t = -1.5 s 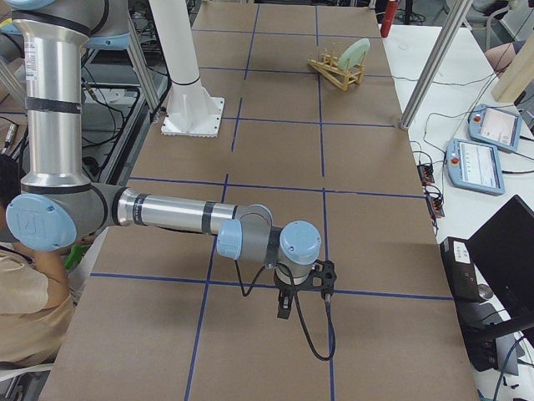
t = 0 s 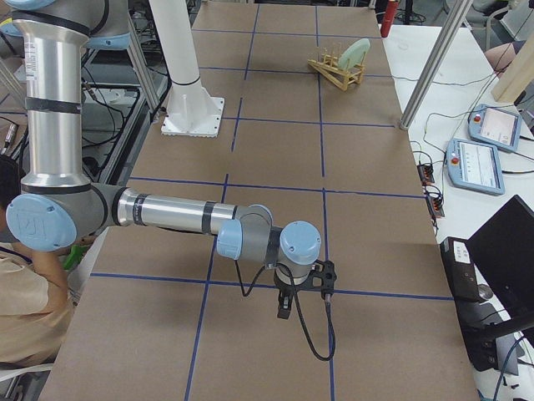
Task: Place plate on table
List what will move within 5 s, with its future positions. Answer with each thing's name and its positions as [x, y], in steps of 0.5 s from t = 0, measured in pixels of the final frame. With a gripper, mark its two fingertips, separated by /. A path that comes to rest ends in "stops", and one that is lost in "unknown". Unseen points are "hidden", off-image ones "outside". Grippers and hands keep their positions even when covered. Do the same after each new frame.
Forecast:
pale green plate: [354, 54] [354, 54] [354, 54] [354, 54] [354, 54] [354, 54] [358, 46] [358, 35] [342, 36] [311, 66] [286, 87]
right gripper: outside outside outside [352, 28]/[362, 17] [354, 34]/[362, 26] [355, 41]/[363, 36] [360, 33]/[365, 30] [361, 20]/[365, 18] [349, 24]/[352, 21] [321, 64]/[324, 61] [298, 94]/[300, 91]

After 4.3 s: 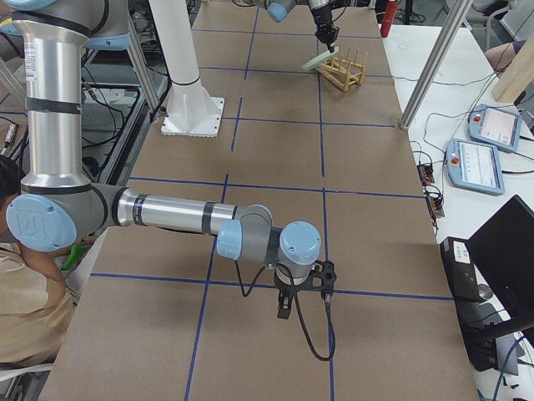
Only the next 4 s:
pale green plate: [320, 58] [296, 79] [278, 93] stops
right gripper: [330, 52]/[333, 49] [307, 82]/[309, 79] [290, 100]/[293, 97] [308, 84]/[311, 80] [323, 69]/[327, 64] outside outside outside outside

